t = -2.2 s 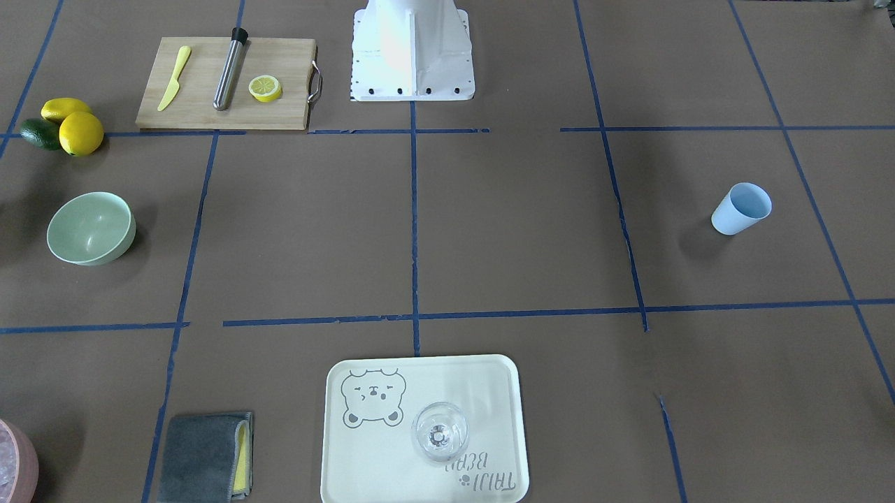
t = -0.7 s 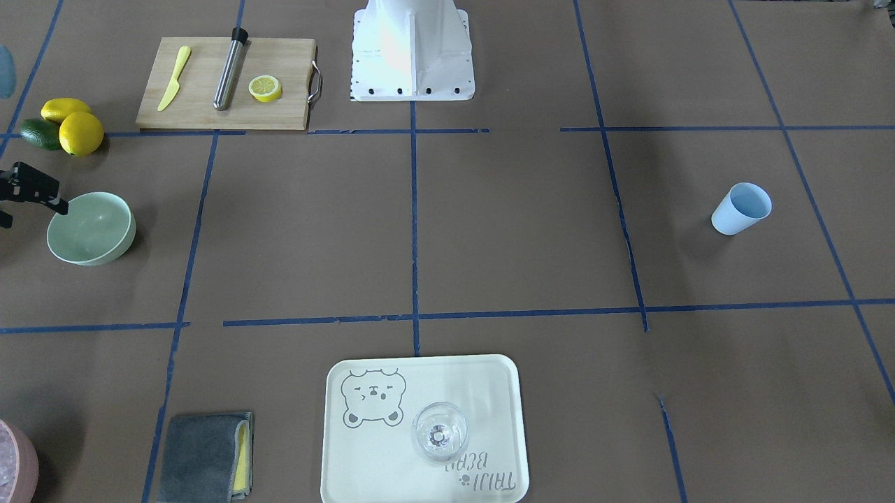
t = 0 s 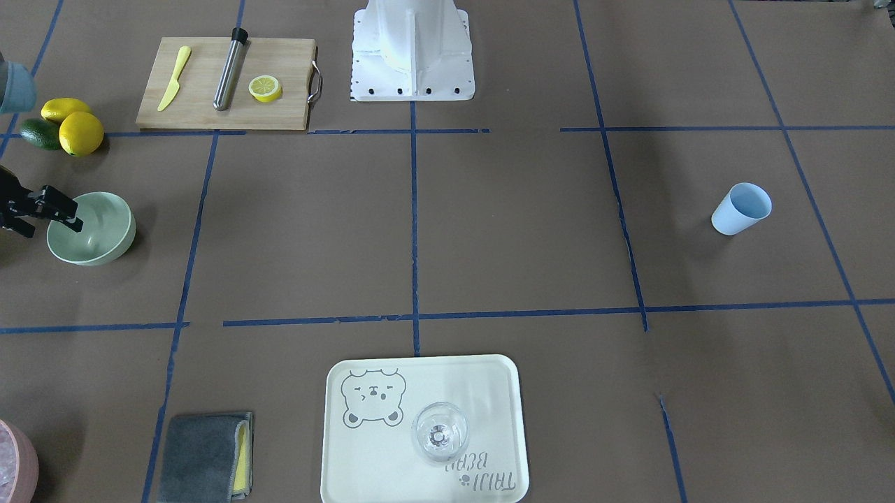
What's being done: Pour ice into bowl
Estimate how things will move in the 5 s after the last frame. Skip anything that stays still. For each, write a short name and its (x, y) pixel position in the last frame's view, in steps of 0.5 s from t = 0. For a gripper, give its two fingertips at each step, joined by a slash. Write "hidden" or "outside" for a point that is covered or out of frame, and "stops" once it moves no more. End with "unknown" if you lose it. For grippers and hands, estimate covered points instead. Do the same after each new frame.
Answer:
light green bowl: (91, 229) (99, 229) (172, 224) (299, 216) (425, 207) (473, 212) (476, 220) stops
robot's left gripper: outside outside outside outside outside/(879, 196) outside/(848, 198) (874, 218)/(818, 198) (836, 180)/(789, 165) (815, 174)/(774, 165) (788, 173)/(746, 167) (766, 174)/(724, 171)
robot's right gripper: (79, 226)/(34, 231) (80, 237)/(53, 240) (103, 233)/(101, 233) (275, 223)/(273, 223) (423, 199)/(421, 199) (444, 210)/(442, 209) (460, 217)/(442, 212) (473, 212)/(429, 202) (451, 227)/(407, 219) (437, 239)/(392, 233) (434, 241)/(389, 236)

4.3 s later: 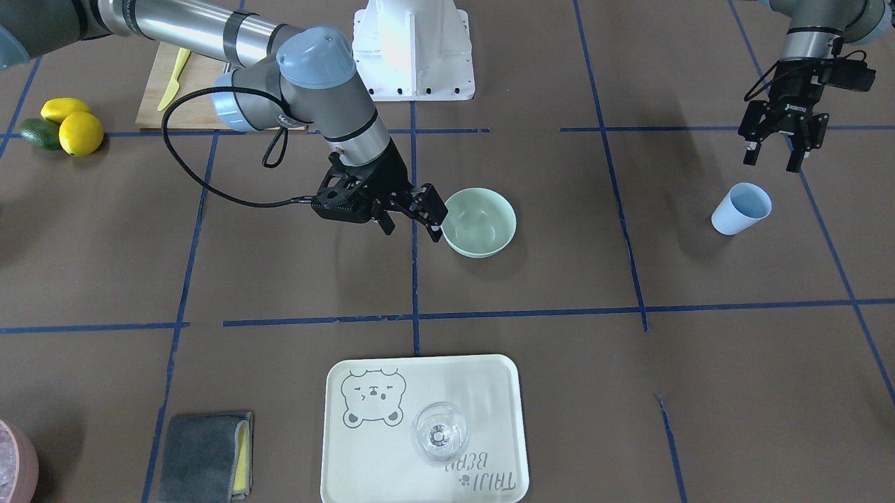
light blue cup: (741, 208) (741, 208) (741, 208) (741, 208) (741, 208) (742, 208) (735, 205) (719, 200) (704, 194) (666, 182) (611, 184)
robot's left gripper: (791, 173)/(750, 167) (771, 173)/(729, 169) (758, 182)/(715, 180) (749, 197)/(706, 198) (764, 206)/(721, 209) (760, 218)/(718, 222) (765, 227)/(726, 231) (757, 231)/(725, 235) (720, 223)/(681, 223) (682, 204)/(638, 205) (601, 214)/(564, 217)
robot's right gripper: (438, 237)/(394, 231) (436, 241)/(391, 235) (433, 241)/(388, 236) (435, 237)/(389, 233) (434, 235)/(387, 231) (431, 235)/(385, 231) (432, 235)/(385, 231) (431, 236)/(384, 232) (424, 236)/(378, 232) (374, 238)/(330, 233) (348, 240)/(305, 234)

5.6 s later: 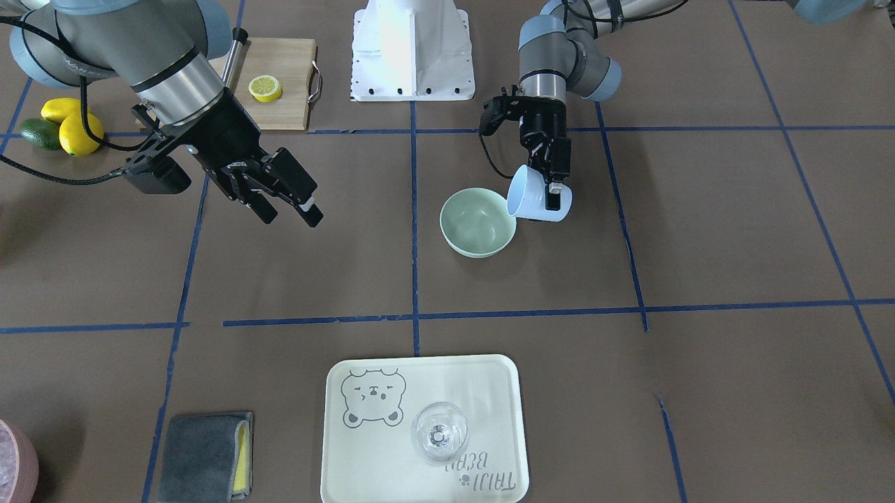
light blue cup: (538, 196) (531, 196) (527, 193) (527, 189) (536, 178) (557, 169) (586, 174) (616, 179) (654, 186) (681, 194) (703, 203)
ice cubes: hidden (484, 214) (481, 218) (476, 226) stops
robot's left gripper: (552, 213)/(535, 222) (538, 209)/(540, 221) (527, 206)/(540, 217) (527, 201)/(539, 213) (550, 182)/(539, 201) (571, 182)/(549, 201) (601, 189)/(576, 206) (638, 195)/(605, 209) (665, 207)/(625, 212) (705, 213)/(666, 214) (742, 222)/(704, 226)

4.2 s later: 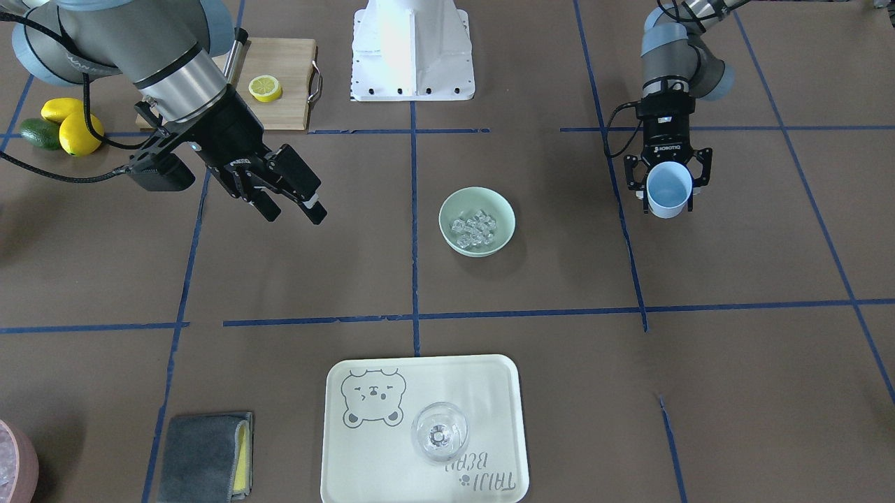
light blue cup: (668, 189) (690, 198) (711, 207) (731, 216) (738, 222) (745, 226) stops
robot's left gripper: (683, 212)/(644, 214) (720, 215)/(682, 217) (749, 227)/(710, 231) (743, 236)/(707, 239) (751, 242)/(717, 246) (756, 247)/(723, 252) (759, 247)/(727, 253) (759, 247)/(726, 253) (762, 245)/(726, 251) (769, 239)/(722, 247) (777, 227)/(729, 232)

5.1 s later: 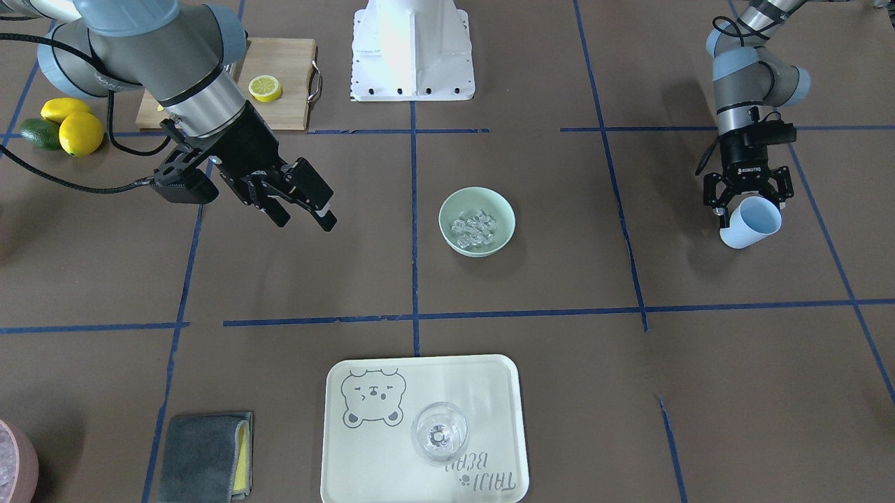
light green bowl: (477, 222) (477, 222) (477, 222) (477, 222) (477, 222) (477, 222) (477, 222) (459, 219) (431, 214) (323, 216) (206, 218)
ice cubes: (474, 229) (474, 229) (474, 229) (474, 229) (474, 229) (474, 229) (474, 229) (459, 227) (436, 224) (333, 225) (221, 226)
robot's left gripper: (776, 226)/(728, 230) (769, 205)/(720, 201) (759, 179)/(713, 164) (820, 175)/(770, 158) (881, 214)/(824, 195) outside/(856, 216) stops
robot's right gripper: (332, 227)/(289, 224) (334, 225)/(291, 222) (334, 225)/(291, 221) (346, 217)/(303, 215) (415, 212)/(371, 210) (458, 214)/(415, 212) (465, 223)/(432, 221) (458, 225)/(455, 225) (412, 219)/(410, 219) (280, 233)/(278, 233) (138, 225)/(135, 225)

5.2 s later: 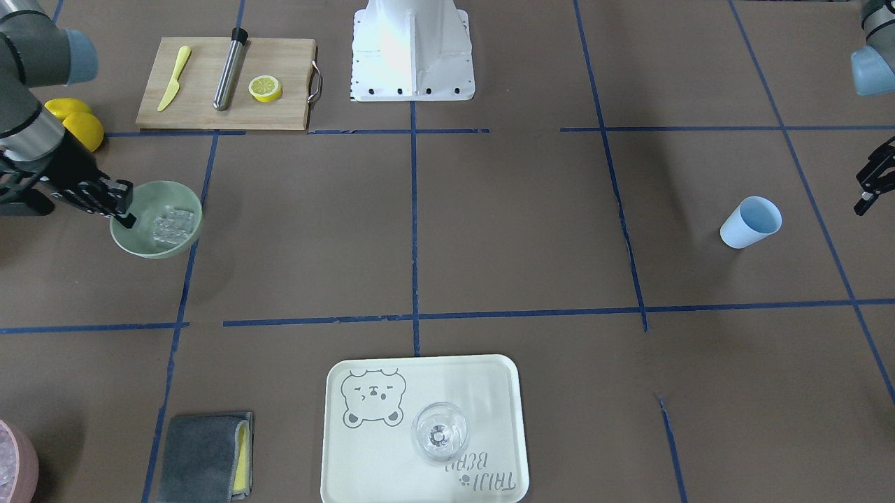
light green bowl: (157, 219) (138, 223) (119, 226) stops
ice cubes: (173, 226) (154, 230) (135, 233) stops
robot's left gripper: outside/(860, 214) outside/(860, 214) outside/(860, 213) outside/(868, 218) outside/(870, 216) outside outside outside outside outside outside
robot's right gripper: (102, 216)/(100, 216) (90, 224)/(88, 224) (102, 230)/(91, 230) (58, 229)/(19, 228) outside outside outside outside outside outside outside

